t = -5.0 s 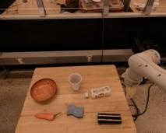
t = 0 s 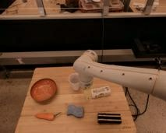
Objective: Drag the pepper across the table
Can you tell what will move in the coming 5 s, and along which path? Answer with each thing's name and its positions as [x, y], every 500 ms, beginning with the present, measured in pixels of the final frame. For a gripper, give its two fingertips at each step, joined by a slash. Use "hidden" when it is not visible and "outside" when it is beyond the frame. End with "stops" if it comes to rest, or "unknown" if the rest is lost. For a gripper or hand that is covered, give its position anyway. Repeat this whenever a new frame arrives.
robot's right gripper: [87, 99]/[81, 82] [81, 101]/[75, 84] [77, 104]/[71, 87] [73, 106]/[67, 90] [69, 109]/[62, 93] [64, 111]/[57, 95] [62, 113]/[54, 98] [61, 114]/[53, 99] [60, 115]/[52, 100] stops

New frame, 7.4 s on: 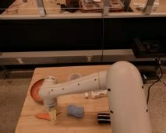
orange pepper: [46, 116] [47, 116] [47, 116] [46, 116] [46, 115] [44, 113] [44, 111] [44, 109] [46, 109] [47, 108] [49, 107]
robot's right gripper: [51, 121]/[47, 103] [49, 121]/[44, 105] [48, 122]/[42, 106] [48, 120]/[43, 104] [49, 119]/[44, 103] [49, 117]/[44, 104] [48, 114]/[45, 105] [48, 112]/[46, 107] [49, 107]/[49, 106] [51, 106]/[50, 105] [52, 105]/[51, 104]

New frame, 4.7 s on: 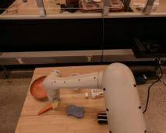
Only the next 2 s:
orange pepper: [48, 107] [49, 106] [51, 106] [52, 105] [52, 105]
robot's right gripper: [51, 105]/[51, 104] [53, 104]/[52, 103] [54, 104]/[53, 103] [55, 103]/[54, 102] [56, 103]/[56, 102]

